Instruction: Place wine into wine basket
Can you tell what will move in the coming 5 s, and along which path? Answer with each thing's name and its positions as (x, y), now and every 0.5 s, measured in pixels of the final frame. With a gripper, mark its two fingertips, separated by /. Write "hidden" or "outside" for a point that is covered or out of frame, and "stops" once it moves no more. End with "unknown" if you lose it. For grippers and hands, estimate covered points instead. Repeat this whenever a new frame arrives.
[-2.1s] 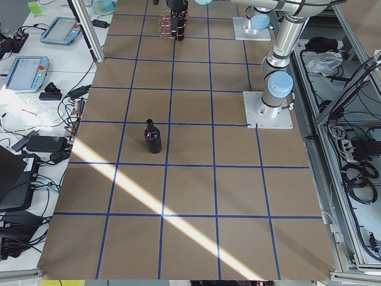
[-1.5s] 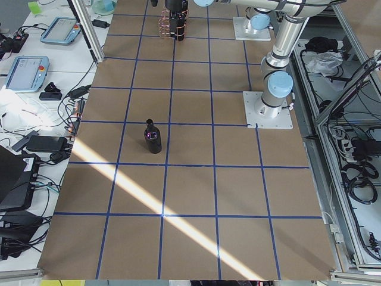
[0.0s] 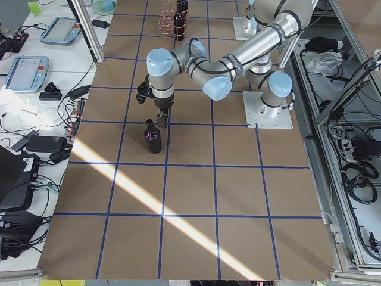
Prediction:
dark wine bottle: (152, 138) (152, 138) (152, 138) (152, 138) (154, 136) (161, 127) (173, 112) (187, 93) (201, 73) (204, 68) (203, 68)
left gripper: (161, 127)/(163, 121) (153, 128)/(155, 121) (147, 128)/(149, 122) (145, 125)/(147, 120) (145, 121)/(147, 117) (153, 112)/(155, 109) (167, 97)/(168, 94) (184, 76)/(185, 73) (201, 55)/(201, 53) (205, 50)/(205, 48) (203, 50)/(203, 48)

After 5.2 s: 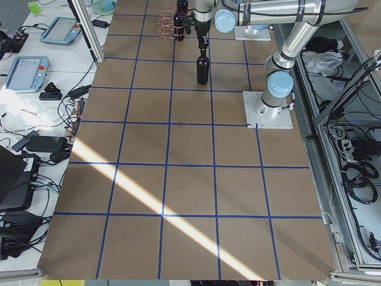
left gripper: (203, 50)/(203, 48) (202, 50)/(202, 47) (201, 49)/(201, 45) (199, 48)/(199, 43) (191, 43)/(191, 38) (183, 37)/(183, 33) (180, 41)/(180, 36) (179, 46)/(179, 42) (178, 52)/(179, 47) stops

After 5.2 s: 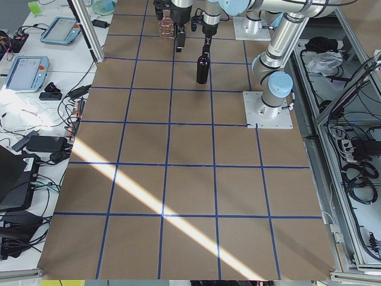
dark wine bottle: (203, 68) (203, 67) (201, 62) (202, 40) (201, 24) (200, 11) (198, 1) hidden hidden hidden hidden
left gripper: (179, 52)/(180, 47) (180, 51)/(181, 47) (180, 51)/(181, 46) (180, 51)/(181, 46) (181, 47)/(181, 42) (181, 41)/(181, 37) (181, 36)/(181, 32) (177, 37)/(177, 33) stops
right gripper: (207, 52)/(207, 49) (207, 51)/(207, 48) (205, 46)/(205, 44) (206, 22)/(206, 20) outside outside outside outside outside outside outside

